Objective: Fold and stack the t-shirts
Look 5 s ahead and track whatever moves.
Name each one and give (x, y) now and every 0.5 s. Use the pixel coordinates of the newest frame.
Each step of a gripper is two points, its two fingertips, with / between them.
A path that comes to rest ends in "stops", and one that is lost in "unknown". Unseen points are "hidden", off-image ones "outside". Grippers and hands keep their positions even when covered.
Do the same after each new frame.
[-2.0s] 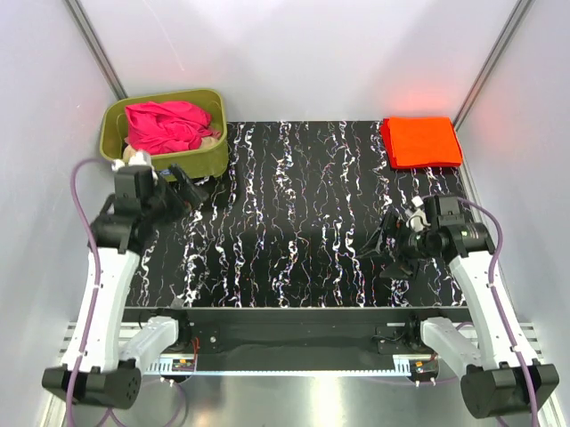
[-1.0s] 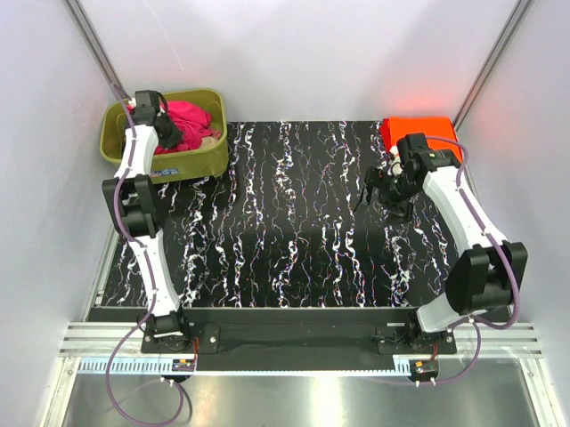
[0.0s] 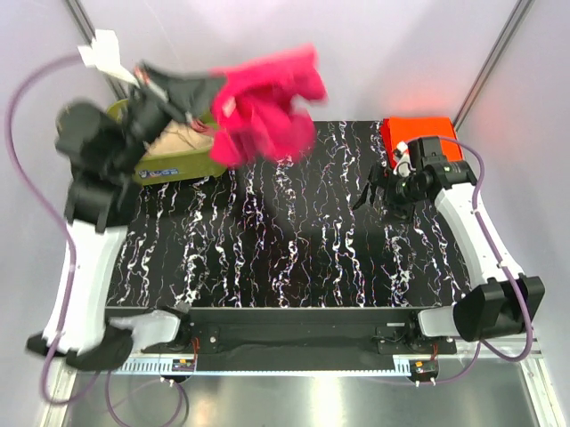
bright pink t-shirt: (265, 107) (278, 179) (290, 251) (296, 281) (296, 281) (296, 280) (300, 259) (279, 190) (208, 147) (236, 197) (319, 238)
robot's left gripper: (226, 72)/(226, 72) (265, 245)/(285, 241) (298, 287)/(313, 295) (316, 296)/(329, 304) (313, 291)/(326, 297) (319, 295)/(319, 295) (306, 241)/(306, 241) (243, 146)/(243, 146) (123, 102)/(123, 102) (227, 133)/(227, 133) (379, 246)/(380, 247)
robot's right gripper: (354, 210)/(380, 221) (352, 238)/(376, 249) (342, 275)/(353, 280) (338, 289)/(352, 295) (339, 288)/(352, 293) (343, 284)/(347, 286) (345, 232)/(345, 232) (324, 106)/(324, 106) (269, 50)/(269, 50) (298, 107)/(298, 107) (380, 175)/(380, 175)

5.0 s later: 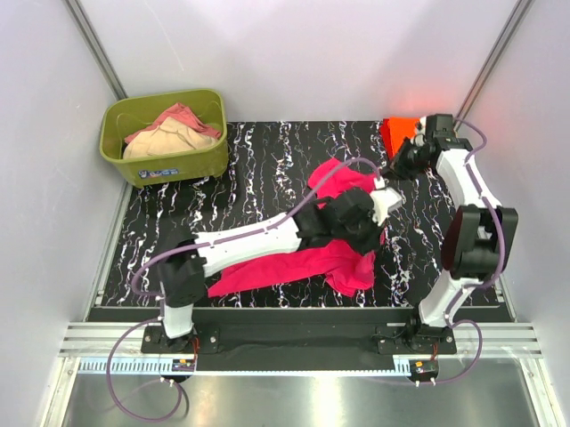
robot's left gripper: (379, 246)/(380, 247) (325, 229)/(340, 241) (263, 243)/(281, 247) (266, 229)/(281, 230) (238, 220)/(256, 219) (195, 248)/(205, 232) (203, 255)/(207, 243) (204, 258)/(208, 246) (205, 257)/(208, 250) (206, 249)/(206, 249) (206, 236)/(206, 236)
robot's right gripper: (380, 175)/(380, 175) (391, 176)/(405, 185) (366, 195)/(384, 202) (345, 233)/(358, 238) (343, 229)/(363, 237) (345, 234)/(365, 242) (346, 238)/(366, 247) (345, 238)/(365, 247) (345, 238)/(365, 247) (348, 255)/(367, 267) (358, 290)/(368, 300)

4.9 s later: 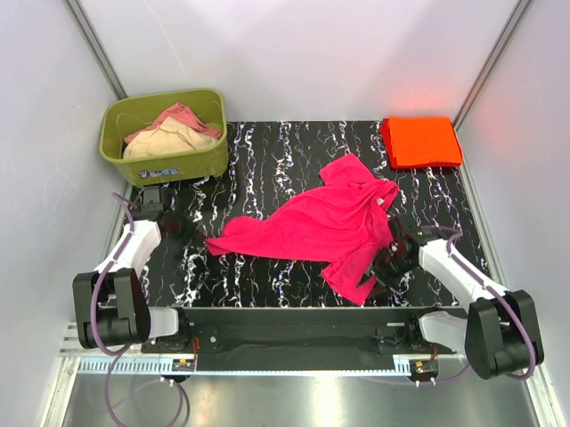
bright pink t-shirt: (322, 228) (322, 228) (322, 225) (320, 216) (319, 205) (328, 160) (367, 213) (320, 248) (305, 251) (314, 212) (313, 149)
robot's left gripper: (206, 237)/(206, 237) (209, 234)/(209, 234) (210, 233)/(210, 233) (211, 232)/(211, 232) (197, 187)/(197, 187) (185, 107)/(185, 107) (107, 138)/(107, 138) (190, 136)/(190, 136) (210, 184)/(210, 184) (206, 138)/(206, 138) (133, 76)/(133, 76)
robot's right gripper: (358, 286)/(368, 295) (356, 293)/(367, 304) (355, 295)/(365, 305) (360, 288)/(360, 288) (398, 183)/(398, 183) (475, 95)/(475, 95) outside (463, 131)/(463, 131) (399, 160)/(399, 160) (411, 111)/(411, 111) (498, 79)/(498, 79)

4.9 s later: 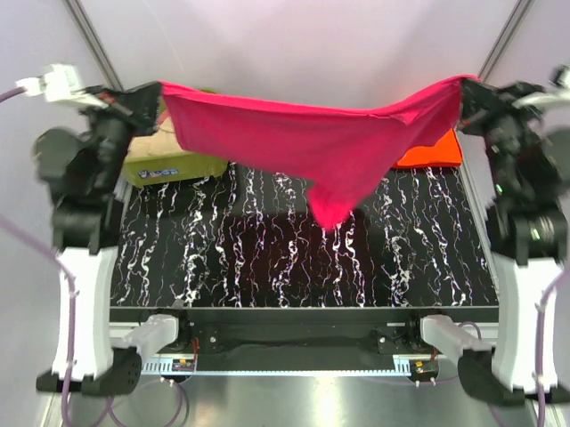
bright pink t-shirt: (317, 139) (301, 175) (306, 231) (297, 250) (295, 252) (294, 261) (293, 267) stops
robot's left gripper: (157, 81)/(157, 81) (62, 87)/(62, 87) (150, 119)/(150, 119) (198, 182)/(198, 182) (198, 177)/(198, 177) (202, 198)/(202, 198) (200, 211)/(200, 211) (201, 221)/(201, 221) (200, 226)/(200, 226) (200, 228)/(200, 228) (196, 230)/(200, 228)
robot's right gripper: (468, 77)/(468, 77) (561, 97)/(561, 97) (474, 96)/(474, 96) (384, 162)/(384, 162) (372, 163)/(372, 163) (376, 188)/(376, 188) (379, 228)/(379, 228) (381, 241)/(381, 241) (381, 250)/(381, 250) (381, 254)/(381, 254) (375, 266)/(381, 270)

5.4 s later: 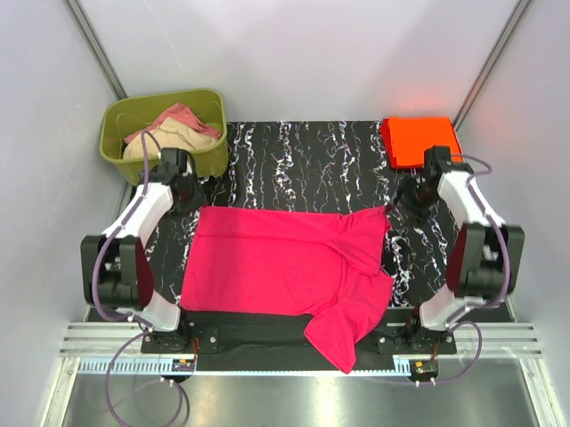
robot's left gripper: (196, 209)/(205, 205) (212, 214)/(217, 211) (212, 218)/(218, 215) (211, 219)/(217, 216) (208, 211)/(217, 207) (291, 238)/(296, 238) (340, 257)/(342, 257) (344, 252)/(346, 251) stops
robot's right gripper: (385, 214)/(402, 226) (383, 204)/(395, 212) (384, 209)/(384, 210) (399, 214)/(399, 214) (400, 213)/(418, 225) (382, 246)/(393, 255) (378, 249)/(387, 258) (378, 252)/(386, 260) (377, 254)/(385, 261) (375, 257)/(383, 267) (372, 262)/(378, 269)

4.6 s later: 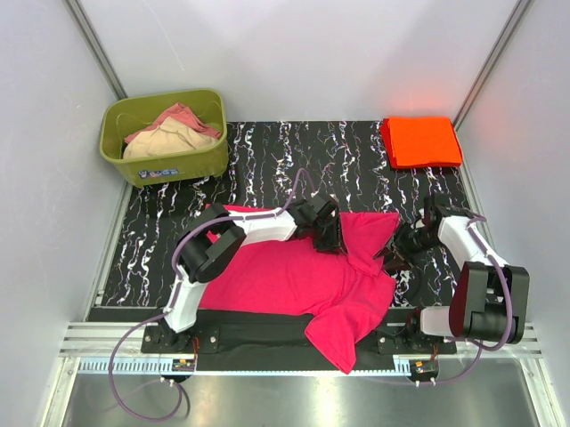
robot's left gripper: (338, 253)/(345, 252) (342, 252)/(342, 252) (340, 252)/(340, 252) (341, 250)/(341, 250) (341, 250)/(341, 250) (334, 260)/(334, 260) stops
robot's right gripper: (375, 258)/(383, 267) (372, 263)/(378, 270) (370, 269)/(376, 276) (373, 273)/(380, 281) (377, 273)/(377, 273) (380, 274)/(380, 274) (379, 272)/(381, 274) (376, 269)/(381, 275) (375, 274)/(381, 280) (378, 277)/(378, 277) (379, 278)/(379, 278)

